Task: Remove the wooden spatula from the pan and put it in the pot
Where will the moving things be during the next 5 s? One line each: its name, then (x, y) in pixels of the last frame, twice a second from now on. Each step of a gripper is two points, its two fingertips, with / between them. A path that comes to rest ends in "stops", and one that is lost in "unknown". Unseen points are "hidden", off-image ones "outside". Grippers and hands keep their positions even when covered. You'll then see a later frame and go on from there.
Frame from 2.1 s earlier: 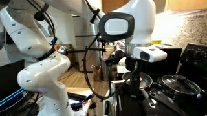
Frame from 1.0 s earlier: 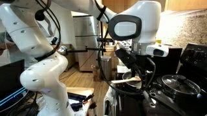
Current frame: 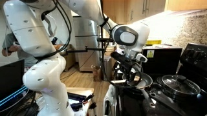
gripper: (125, 85)/(115, 76) (123, 88)/(113, 80) (119, 89)/(113, 84) (116, 87)/(114, 85) (115, 84)/(115, 84) (117, 83)/(116, 82) (118, 85)/(113, 80) (118, 86)/(110, 78) (117, 86)/(109, 79) (116, 87)/(109, 82) (114, 86)/(111, 84)

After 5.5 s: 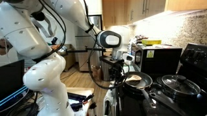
wooden spatula: (127, 80) (133, 77) (139, 73) (164, 81) (183, 88) (191, 94) (201, 105) hidden hidden hidden hidden
gripper: (115, 87)/(112, 85) (122, 82)/(119, 80) (122, 81)/(120, 79) (133, 85)/(129, 82) (168, 88)/(159, 86) (175, 94)/(165, 91) outside/(178, 115) outside outside outside outside

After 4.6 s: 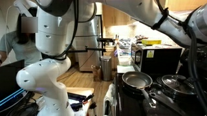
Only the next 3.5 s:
gripper: outside outside outside outside outside outside outside outside/(194, 96)

